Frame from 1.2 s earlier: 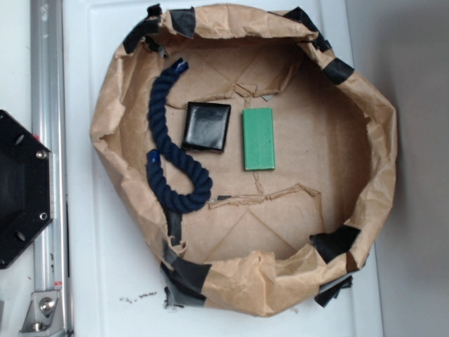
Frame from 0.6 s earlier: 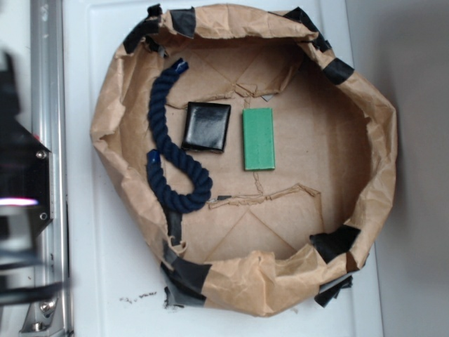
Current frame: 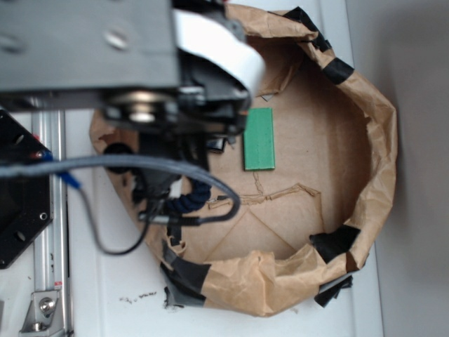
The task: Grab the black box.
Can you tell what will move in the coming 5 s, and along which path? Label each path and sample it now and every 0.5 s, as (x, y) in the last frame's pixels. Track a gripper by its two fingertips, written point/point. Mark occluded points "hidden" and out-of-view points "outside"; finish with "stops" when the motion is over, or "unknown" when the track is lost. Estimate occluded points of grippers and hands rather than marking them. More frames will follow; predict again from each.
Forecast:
black robot gripper: (170, 176)/(179, 112) (182, 148)/(188, 88) (192, 150)/(198, 90) (202, 153)/(208, 95) (200, 152)/(208, 95) (202, 152)/(206, 96) (213, 150)/(197, 97) (223, 146)/(188, 99) (229, 141)/(183, 101) (230, 134)/(180, 102) (232, 133)/(185, 110)

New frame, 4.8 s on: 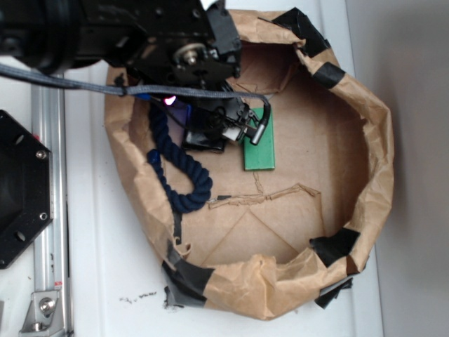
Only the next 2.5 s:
black robot gripper: (229, 130)/(177, 104) (235, 137)/(192, 116) (234, 139)/(193, 118) (231, 143)/(192, 119) (209, 152)/(183, 116) (208, 143)/(197, 98)

